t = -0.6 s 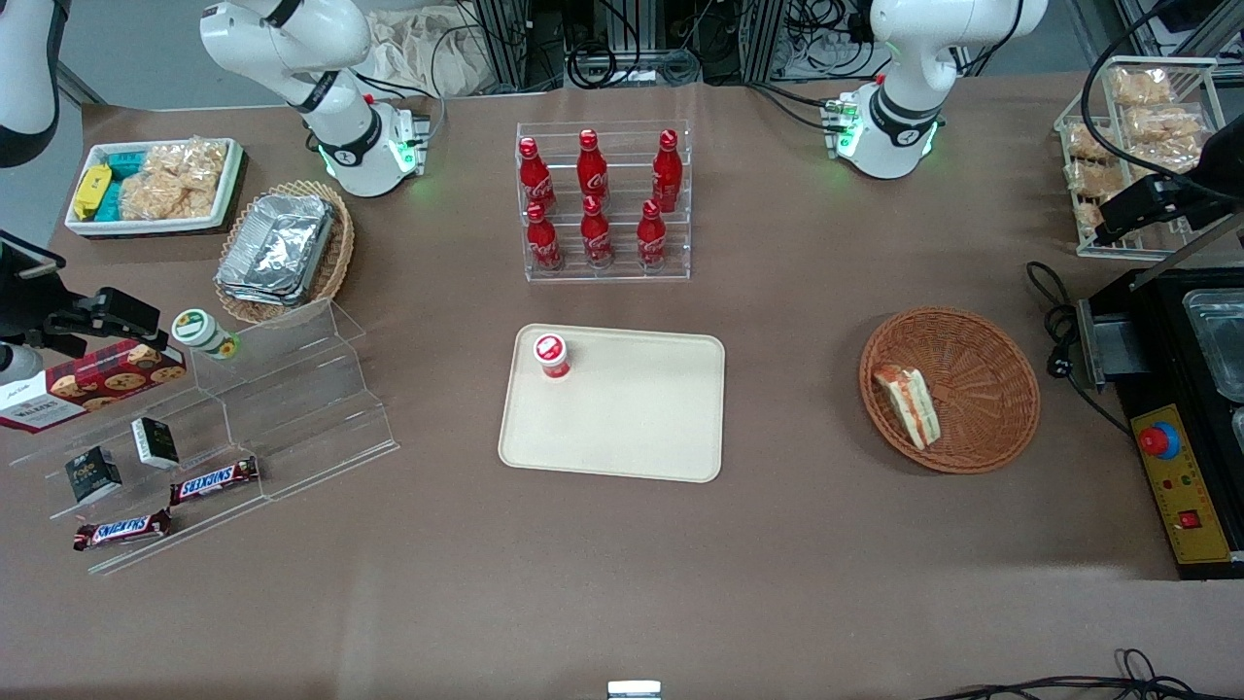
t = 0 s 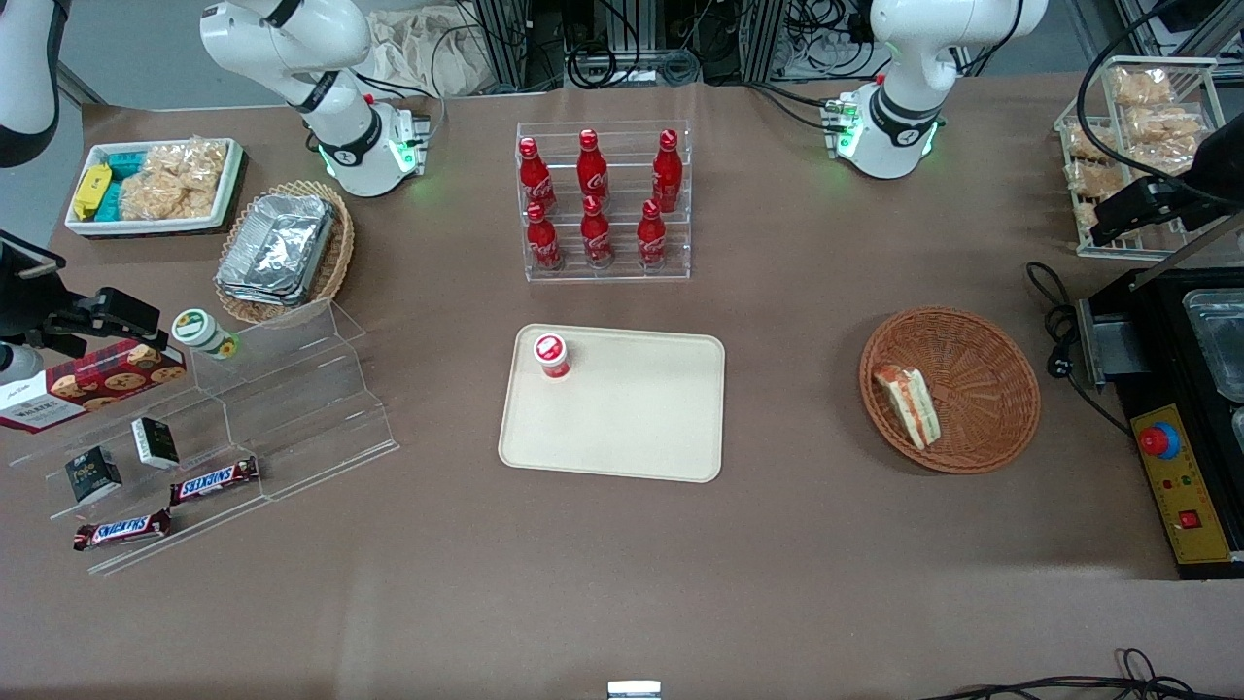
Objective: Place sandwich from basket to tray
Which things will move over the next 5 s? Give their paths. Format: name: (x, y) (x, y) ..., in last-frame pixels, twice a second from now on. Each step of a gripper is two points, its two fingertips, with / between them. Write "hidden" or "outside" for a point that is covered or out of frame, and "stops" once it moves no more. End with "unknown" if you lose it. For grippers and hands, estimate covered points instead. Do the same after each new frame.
wrapped triangular sandwich: (908, 404) (908, 404) (908, 404) (908, 404) (908, 404) (910, 405) (927, 401) (909, 358) (803, 379) (697, 401) hidden
gripper: (1102, 249)/(1183, 235) (1068, 283)/(1144, 267) (979, 382)/(1039, 356) (918, 424)/(967, 397) (893, 409)/(941, 386) (905, 400)/(929, 390) (942, 396)/(961, 388) (896, 318)/(921, 311) (728, 282)/(745, 279) (687, 374)/(701, 372) (680, 399)/(692, 397)

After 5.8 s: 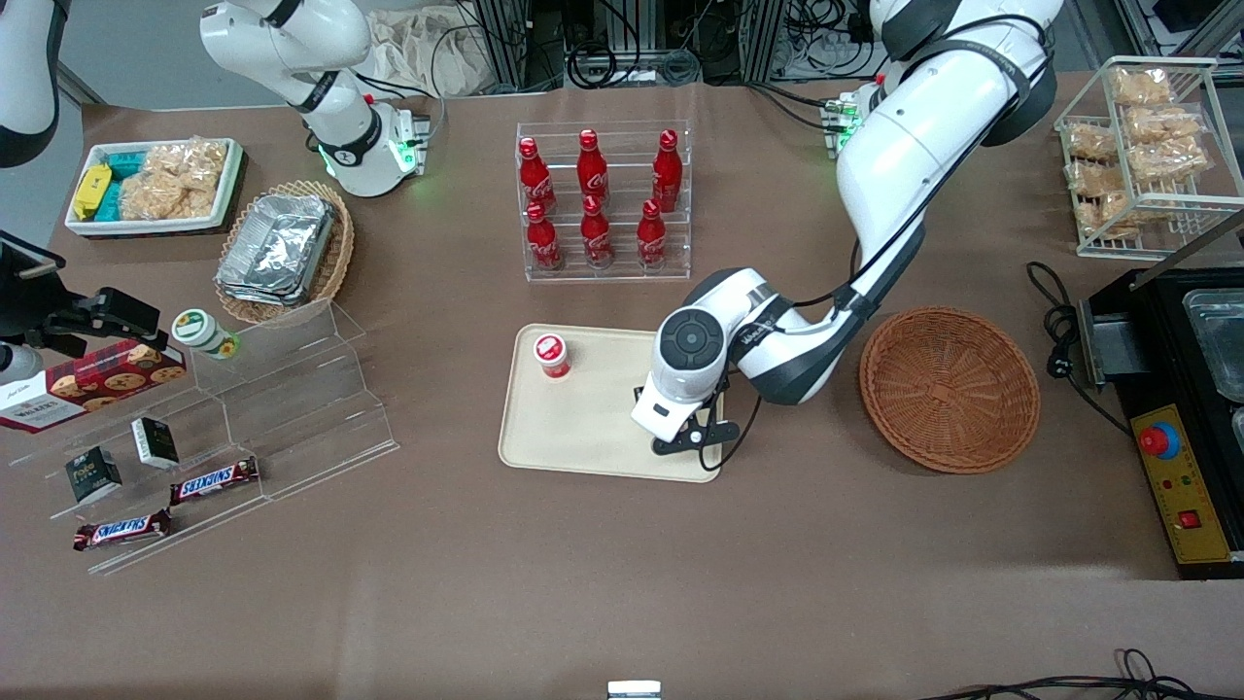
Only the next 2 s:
gripper: (663, 414)/(703, 405) (703, 412)/(761, 385) (810, 406)/(872, 373) (944, 401)/(1012, 370) (1049, 373)/(1123, 350)

